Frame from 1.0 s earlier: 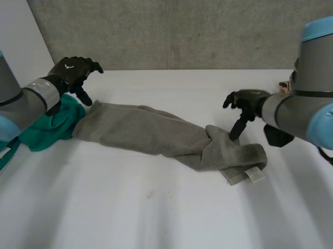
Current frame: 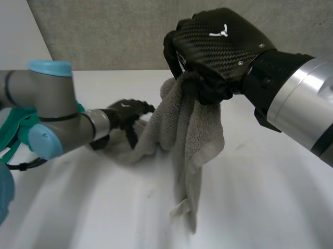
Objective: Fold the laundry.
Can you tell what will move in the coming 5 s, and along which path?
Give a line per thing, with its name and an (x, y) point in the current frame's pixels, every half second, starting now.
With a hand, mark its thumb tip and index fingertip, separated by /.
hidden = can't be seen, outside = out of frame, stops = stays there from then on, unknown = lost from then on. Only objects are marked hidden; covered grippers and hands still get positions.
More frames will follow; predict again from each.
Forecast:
grey towel: (169, 135) (169, 144) (168, 153) (168, 157) (167, 155) (167, 152) (169, 152) (172, 147) (171, 105) (175, 109) (180, 121)
left robot hand: (134, 147)/(154, 110) (130, 157)/(147, 123) (125, 168)/(141, 135) (110, 144)/(129, 113) (108, 146)/(131, 118) (110, 148)/(130, 126) (107, 145)/(129, 120) (106, 129)/(122, 115) (81, 68)/(89, 58) (82, 98)/(87, 91) (77, 115)/(82, 106)
right robot hand: (186, 89)/(178, 79) (209, 124)/(194, 103) (232, 160)/(210, 128) (246, 168)/(230, 134) (240, 150)/(234, 137) (242, 131)/(236, 123) (244, 134)/(239, 128) (255, 128)/(250, 122) (270, 91)/(262, 82) (258, 126)/(251, 117) (262, 150)/(250, 126)

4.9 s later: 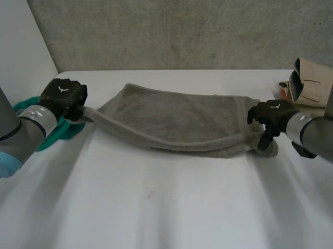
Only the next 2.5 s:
grey towel: (180, 121) (180, 121) (181, 130) (182, 133) (165, 65) (151, 10)
left robot hand: (77, 115)/(83, 106) (76, 115)/(81, 105) (73, 118)/(80, 109) (67, 126)/(74, 117) outside outside
right robot hand: (261, 149)/(250, 123) (265, 156)/(253, 139) (265, 156)/(253, 139) (274, 163)/(265, 157) outside outside

